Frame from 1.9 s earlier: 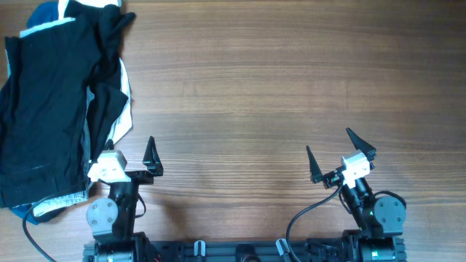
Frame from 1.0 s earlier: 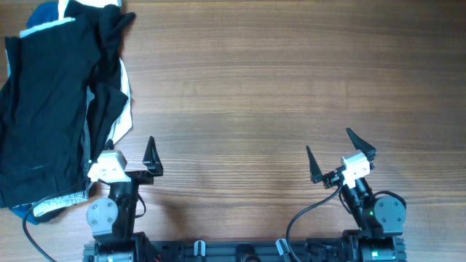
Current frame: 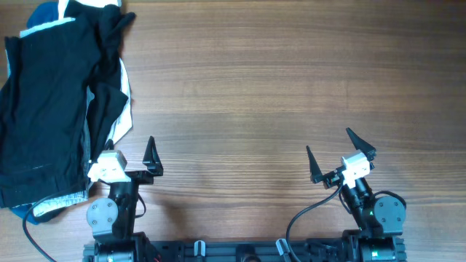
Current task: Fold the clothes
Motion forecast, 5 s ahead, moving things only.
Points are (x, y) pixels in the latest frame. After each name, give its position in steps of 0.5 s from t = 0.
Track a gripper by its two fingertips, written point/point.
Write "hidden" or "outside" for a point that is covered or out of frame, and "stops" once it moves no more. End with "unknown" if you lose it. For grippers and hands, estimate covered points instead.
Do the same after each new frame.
black shorts: (47, 113) (47, 113) (47, 113) (47, 113) (47, 113) (47, 113) (47, 113) (47, 113) (53, 108) (60, 106) (62, 105)
robot's left gripper: (112, 140)/(150, 138) (112, 140)/(150, 138) (112, 140)/(150, 138) (109, 139)/(147, 136) (100, 118)/(138, 106) (122, 112)/(154, 99) (49, 149)/(77, 123) (81, 145)/(88, 140) (87, 130)/(88, 130) (78, 148)/(100, 131) (95, 140)/(118, 126)
robot's right gripper: (308, 147)/(347, 130) (308, 147)/(346, 130) (309, 146)/(348, 128) (315, 139)/(357, 123) (307, 66)/(344, 45) (286, 62)/(312, 49) (289, 59)/(309, 51) (291, 58)/(310, 53) (293, 56)/(308, 52) stops

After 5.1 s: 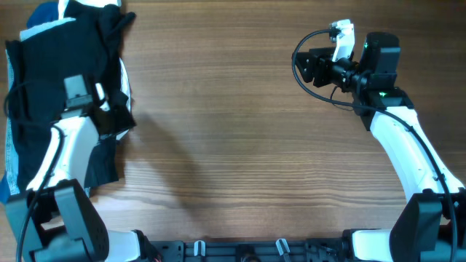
black shorts: (63, 105) (63, 105) (64, 105) (69, 104) (122, 108) (148, 109) (155, 110) (159, 110) (162, 110) (161, 108) (196, 82)
light blue denim shorts: (47, 114) (47, 114) (47, 114) (51, 114) (93, 119) (113, 121) (116, 121) stops
crumpled black garment: (89, 89) (89, 89) (89, 89) (91, 89) (123, 91) (137, 91) stops
white garment: (94, 98) (94, 98) (94, 98) (96, 98) (129, 96) (143, 95) stops
dark blue garment: (44, 115) (44, 115) (44, 115) (47, 116) (89, 123) (108, 126) stops
robot's left gripper: (105, 132)/(129, 120) (104, 137)/(124, 128) (114, 146)/(120, 143) (122, 141)/(122, 141) (192, 110)/(192, 110) (208, 100)/(227, 98) (95, 103)/(123, 79) (93, 104)/(122, 81) (94, 106)/(122, 83) stops
robot's right gripper: (294, 56)/(310, 52) (294, 56)/(310, 53) (294, 56)/(310, 53) (295, 53)/(309, 51) (297, 52)/(311, 51) (298, 50)/(313, 48) (239, 122)/(259, 107) (236, 134)/(240, 131) (226, 147)/(242, 128) (233, 146)/(237, 141) (261, 82)/(262, 82)

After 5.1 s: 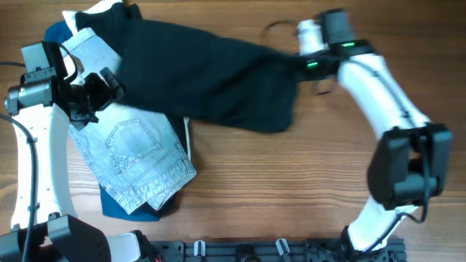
black shorts: (205, 75) (298, 67) stops
light blue denim shorts: (116, 121) (116, 121) (111, 119) (69, 111) (49, 108) stops
crumpled black garment: (138, 91) (138, 91) (136, 90) (103, 87) (87, 86) stops
white garment: (144, 95) (144, 95) (143, 95) (109, 95) (94, 95) stops
dark blue garment: (110, 127) (110, 127) (107, 125) (65, 116) (45, 112) stops
robot's left gripper: (95, 110)/(124, 87) (125, 146)/(154, 126) (127, 148)/(157, 134) (52, 149)/(81, 128) (79, 115)/(116, 100) (186, 44)/(219, 47) (215, 57)/(243, 65) (203, 65)/(228, 62) (214, 70)/(239, 65) (217, 65)/(232, 61) (222, 60)/(227, 59)
robot's right gripper: (293, 70)/(294, 70) (364, 60)/(381, 68) (342, 55)/(368, 65) (343, 53)/(368, 64) (334, 58)/(362, 68) (339, 52)/(369, 59) stops

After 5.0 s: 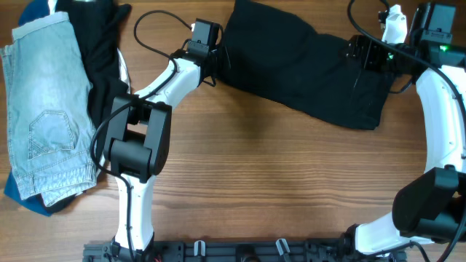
black shorts: (298, 67) (286, 69) (262, 71) (243, 73) (239, 74) (240, 71) (245, 77) (247, 105) (260, 106) (268, 104) (269, 104)
robot's left gripper: (220, 59)/(229, 57) (216, 37)/(216, 37) (175, 42)/(175, 42) (161, 44)/(161, 44) (160, 44)/(160, 44) (160, 45)/(160, 45) outside (32, 61)/(32, 61) (142, 16)/(143, 16) (161, 13)/(190, 3) (148, 42)/(183, 30)
robot's right gripper: (339, 52)/(370, 58) (338, 56)/(367, 61) (314, 69)/(345, 73) (290, 95)/(322, 99) (297, 129)/(320, 136) (307, 118)/(307, 119) (403, 2)/(404, 2) (455, 55)/(456, 55) (372, 28)/(373, 28) (336, 7)/(363, 17) (335, 15)/(368, 24)

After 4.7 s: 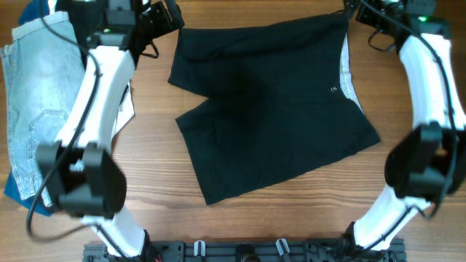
robot's left gripper: (147, 22)/(180, 10) (157, 48)/(190, 36) (174, 27)/(205, 21) (184, 45)/(207, 43) (198, 19)/(199, 19) (156, 69)/(182, 61) (180, 76)/(180, 76) (173, 101)/(173, 101) (193, 70)/(195, 70) (177, 48)/(181, 48) (159, 41)/(172, 37)
robot's right gripper: outside/(377, 10) (311, 25)/(345, 29) (310, 28)/(344, 31) (311, 27)/(345, 31) (312, 27)/(346, 31) (312, 27)/(347, 31) (312, 27)/(347, 31) (312, 29)/(346, 33) (312, 29)/(346, 33) (310, 39)/(343, 42) (320, 70)/(340, 71)

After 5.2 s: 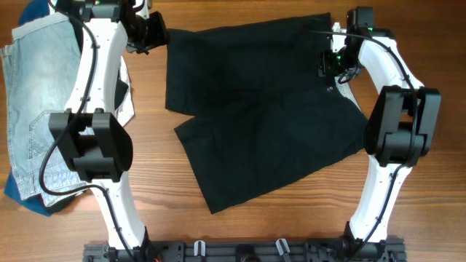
black shorts: (264, 106) (271, 105) (287, 103) (298, 100) (293, 100) (283, 100) (253, 101) (239, 102) stops
robot's left gripper: (158, 41)/(171, 37) (156, 42)/(169, 38) (156, 46)/(169, 42) (188, 75)/(204, 72) (236, 117)/(252, 124) (202, 113)/(219, 119) (166, 111)/(190, 113) (139, 97)/(175, 96) (140, 144)/(174, 122) (164, 189)/(185, 166) (166, 212)/(182, 190)
robot's right gripper: (317, 71)/(336, 71) (326, 72)/(326, 72) (360, 66)/(360, 66) (347, 67)/(378, 75) (343, 69)/(373, 77) (338, 68)/(367, 76) (313, 69)/(342, 74) (334, 41)/(370, 47) (328, 84)/(365, 101) (316, 106)/(351, 123) (306, 123)/(339, 137)

